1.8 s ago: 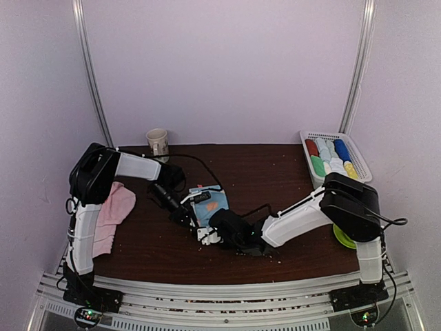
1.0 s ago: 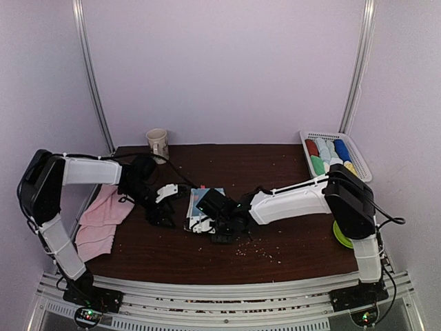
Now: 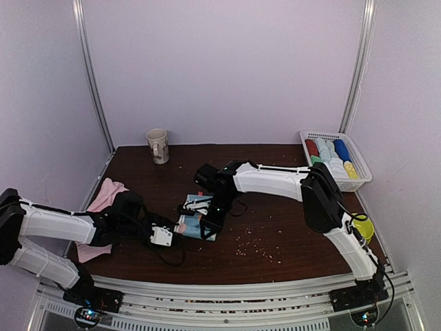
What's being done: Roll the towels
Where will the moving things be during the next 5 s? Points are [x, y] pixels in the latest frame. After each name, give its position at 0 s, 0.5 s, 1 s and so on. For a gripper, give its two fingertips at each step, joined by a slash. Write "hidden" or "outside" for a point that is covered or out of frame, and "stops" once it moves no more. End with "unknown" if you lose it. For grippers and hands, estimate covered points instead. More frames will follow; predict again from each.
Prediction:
robot's left gripper: [177, 223]/[175, 238] [181, 230]/[178, 243] [182, 234]/[182, 235] [187, 236]/[187, 237] [188, 237]/[188, 238] [188, 232]/[188, 233] [187, 231]/[187, 231] [186, 230]/[186, 231] [178, 221]/[179, 229] [163, 212]/[163, 229] [160, 211]/[159, 230]
robot's right gripper: [204, 238]/[205, 237] [205, 241]/[205, 240] [206, 241]/[206, 240] [218, 238]/[221, 229] [238, 234]/[241, 220] [235, 246]/[235, 229] [217, 236]/[217, 222] [215, 229]/[215, 227] [212, 229]/[212, 227] [204, 229]/[204, 228] [199, 234]/[200, 233]

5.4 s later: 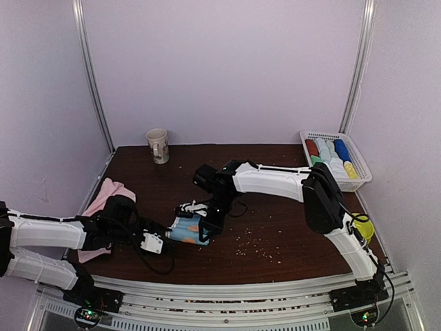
light blue dotted towel: [191, 227] [192, 227] [193, 227] [193, 227] [197, 222] [199, 220] [200, 219] [200, 219] [200, 219] [198, 219] [194, 220]
robot's left gripper: [170, 229]/[167, 245] [177, 230]/[174, 245] [180, 227]/[177, 242] [179, 232]/[179, 233] [184, 233]/[184, 235] [189, 231]/[188, 233] [189, 230]/[188, 231] [189, 230]/[188, 231] [189, 230]/[188, 231] [189, 230]/[187, 234] [180, 223]/[176, 240]
robot's right gripper: [203, 240]/[203, 239] [204, 240]/[205, 239] [205, 239]/[205, 239] [205, 239]/[206, 238] [219, 234]/[228, 217] [235, 223]/[250, 198] [235, 245]/[241, 217] [212, 241]/[212, 216] [210, 233]/[210, 218] [209, 228]/[209, 227] [202, 231]/[202, 229]

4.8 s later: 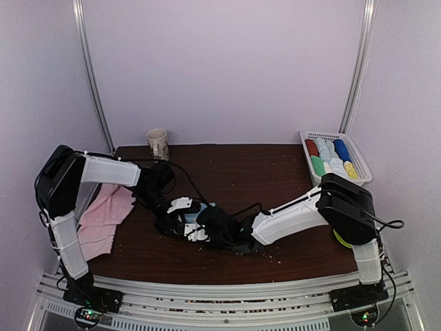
light blue dotted towel: [197, 219] [189, 222] [188, 223] [187, 224] [185, 225] [186, 225] [189, 224] stops
robot's left gripper: [184, 226]/[181, 239] [174, 212]/[173, 237] [170, 205]/[170, 233] [173, 210]/[172, 237] [175, 220]/[173, 241] [173, 231]/[173, 233] [178, 230]/[177, 232] [180, 228]/[179, 230] stops
robot's right gripper: [205, 230]/[205, 228] [199, 232]/[200, 230] [196, 232]/[197, 230] [195, 233]/[195, 231] [194, 236]/[194, 234] [195, 237]/[195, 234] [211, 225]/[215, 216] [224, 225]/[229, 212] [224, 234]/[226, 215] [200, 235]/[198, 216] [196, 228]/[196, 225]

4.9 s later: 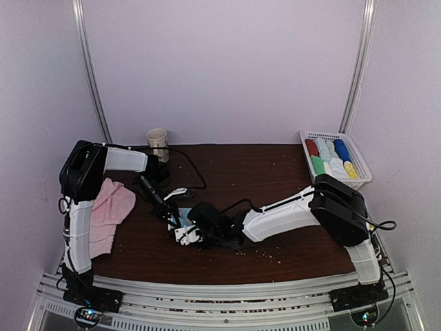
light blue dotted towel: [188, 221] [187, 222] [180, 227] [181, 225] [181, 223] [182, 221] [183, 220] [185, 219] stops
robot's left gripper: [179, 227]/[179, 228] [173, 210]/[171, 223] [157, 207]/[159, 229] [160, 209]/[160, 232] [167, 217]/[165, 236] [168, 208]/[168, 228] [172, 215]/[170, 230] [176, 216]/[175, 222] stops
robot's right gripper: [196, 230]/[196, 223] [194, 230]/[194, 228] [189, 234]/[189, 232] [185, 229]/[186, 228] [183, 228]/[184, 227] [183, 228]/[184, 226] [184, 227]/[185, 226] [183, 227]/[188, 223] [188, 219]/[197, 214] [186, 213]/[200, 208] [183, 215]/[196, 211]

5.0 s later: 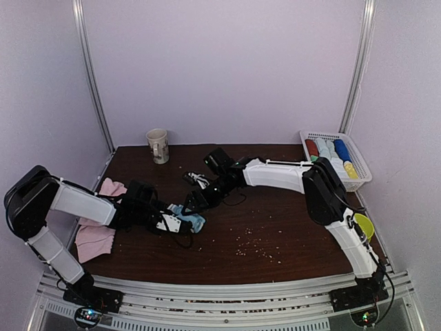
light blue dotted towel: [187, 217] [186, 218] [184, 220] [189, 219] [237, 153] [315, 132] [327, 145] [321, 156] [318, 162] stops
robot's left gripper: [176, 216]/[175, 221] [176, 217]/[175, 221] [176, 217]/[175, 221] [175, 191]/[174, 215] [152, 177]/[159, 205] [147, 191]/[154, 218] [145, 194]/[153, 220] stops
robot's right gripper: [183, 214]/[195, 210] [185, 222]/[195, 219] [185, 223]/[188, 223] [191, 221]/[194, 221] [236, 158]/[239, 159] [314, 135]/[317, 136] [327, 151]/[331, 152] [319, 165]/[322, 166] [317, 167]/[320, 168] [316, 167]/[324, 170] [319, 166]/[328, 169]

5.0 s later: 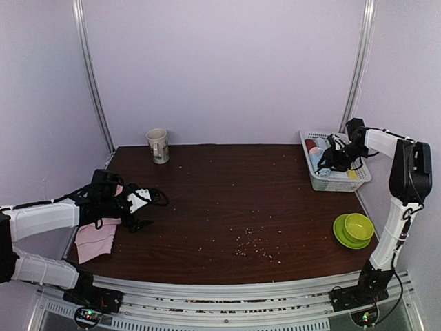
light blue dotted towel: [319, 162] [319, 162] [319, 161] [331, 151] [332, 162] [330, 165] stops
robot's right gripper: [319, 166]/[328, 169] [320, 166]/[325, 168] [320, 165]/[322, 166] [332, 153]/[334, 153] [332, 163]/[335, 164] [329, 170]/[336, 172] [332, 168]/[342, 170] [338, 165]/[346, 166] [333, 168]/[337, 169] [333, 170]/[339, 170] [333, 157]/[341, 158]

